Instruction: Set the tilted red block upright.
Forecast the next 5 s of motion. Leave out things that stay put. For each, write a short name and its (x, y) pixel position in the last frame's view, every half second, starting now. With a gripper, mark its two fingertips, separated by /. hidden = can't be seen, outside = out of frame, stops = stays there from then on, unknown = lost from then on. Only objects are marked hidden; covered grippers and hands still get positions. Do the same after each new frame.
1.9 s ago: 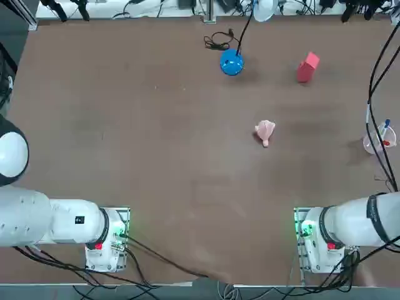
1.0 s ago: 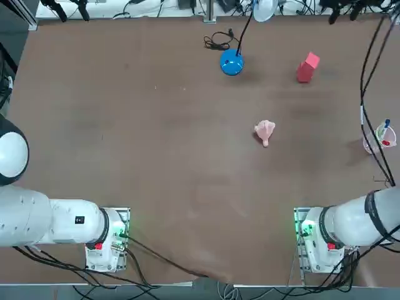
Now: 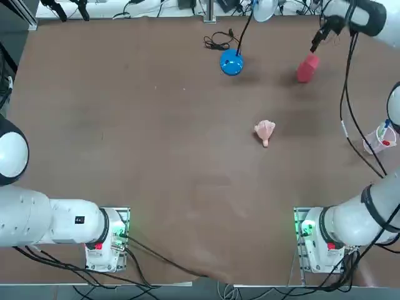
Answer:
right gripper: (312, 52)/(323, 39) (312, 61)/(318, 48) (311, 65)/(316, 51) stops

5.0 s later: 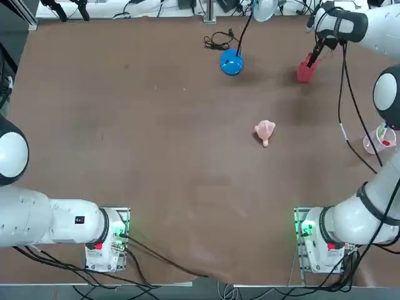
red block: (311, 63) (311, 63) (311, 62) (315, 59) (317, 57) (317, 57) (313, 56) (312, 56) (313, 58) stops
right gripper: (309, 67)/(316, 53) (308, 70)/(315, 56) (308, 71)/(315, 57) (310, 66)/(319, 54) (312, 61)/(322, 53) (310, 60)/(323, 53) (305, 59)/(320, 55) (304, 60)/(319, 56) stops

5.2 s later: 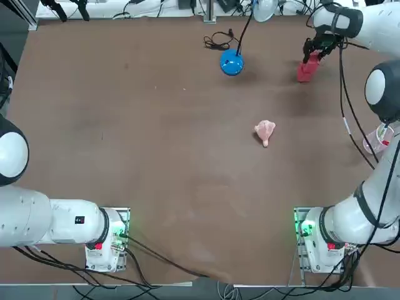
right gripper: (304, 63)/(319, 59) (304, 64)/(319, 60) (304, 64)/(319, 60) (304, 63)/(319, 59) (304, 63)/(319, 59) (303, 64)/(319, 60) (303, 64)/(319, 62) (303, 62)/(319, 60) (304, 56)/(319, 55) (308, 44)/(324, 44) (317, 29)/(335, 28)

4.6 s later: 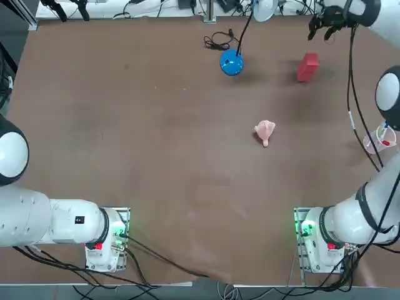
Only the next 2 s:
right gripper: (309, 39)/(326, 39) (320, 26)/(338, 24) (321, 14)/(333, 13) (337, 15)/(356, 14) (345, 16)/(368, 14)

